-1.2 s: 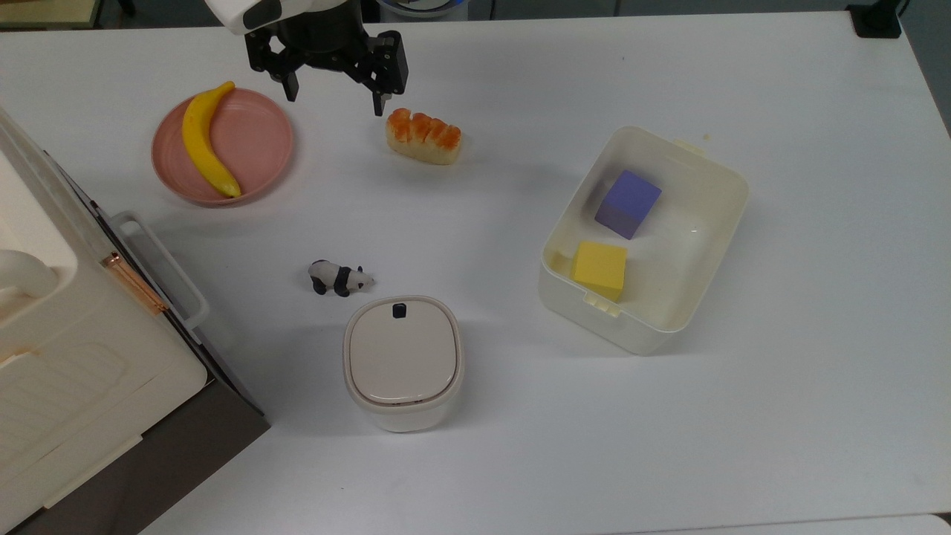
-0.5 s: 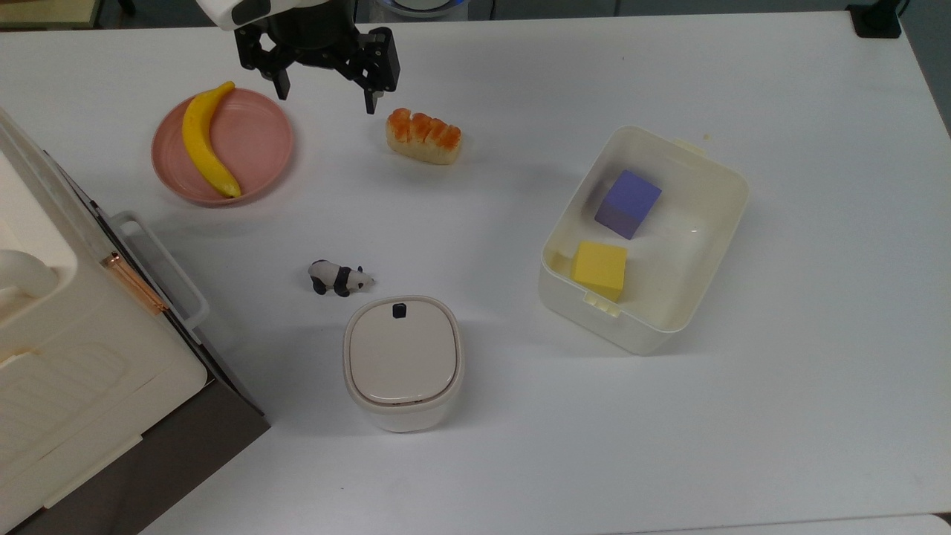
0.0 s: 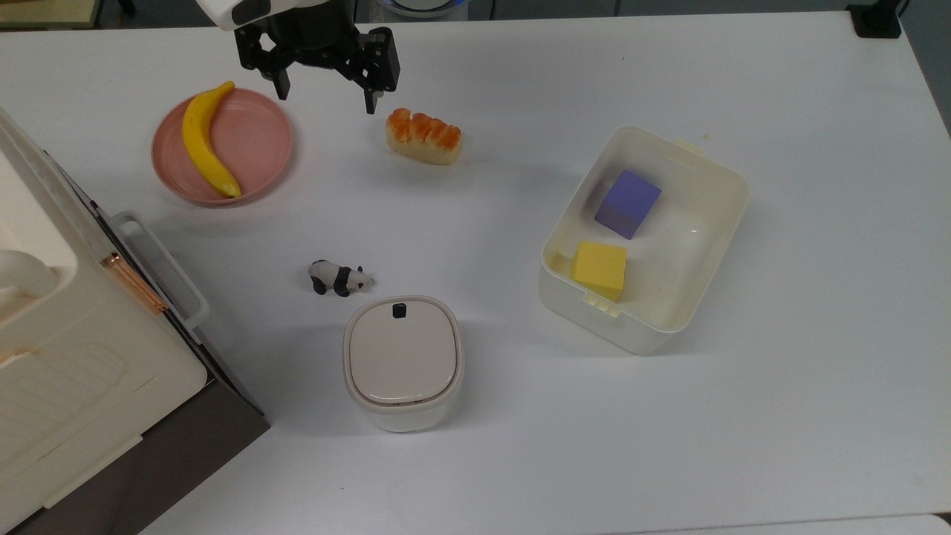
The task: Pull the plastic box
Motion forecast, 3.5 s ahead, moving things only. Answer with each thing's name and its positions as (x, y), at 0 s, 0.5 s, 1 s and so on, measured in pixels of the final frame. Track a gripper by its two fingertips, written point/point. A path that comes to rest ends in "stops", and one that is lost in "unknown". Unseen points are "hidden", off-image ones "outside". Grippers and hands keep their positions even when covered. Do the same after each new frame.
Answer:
translucent plastic box: (643, 239) (643, 239) (643, 239) (643, 239) (643, 239) (643, 239) (627, 232) (606, 224)
purple cube: (627, 204) (627, 204) (627, 204) (627, 204) (627, 204) (627, 204) (610, 197) (591, 188)
yellow cube: (599, 270) (599, 270) (599, 270) (599, 270) (599, 270) (599, 270) (584, 263) (565, 253)
gripper: (287, 92)/(367, 105) (287, 92)/(367, 105) (295, 95)/(377, 102) (429, 136)/(500, 100) (540, 207)/(585, 155) (596, 250)/(627, 198) (549, 224)/(578, 170) (520, 193)/(551, 138)

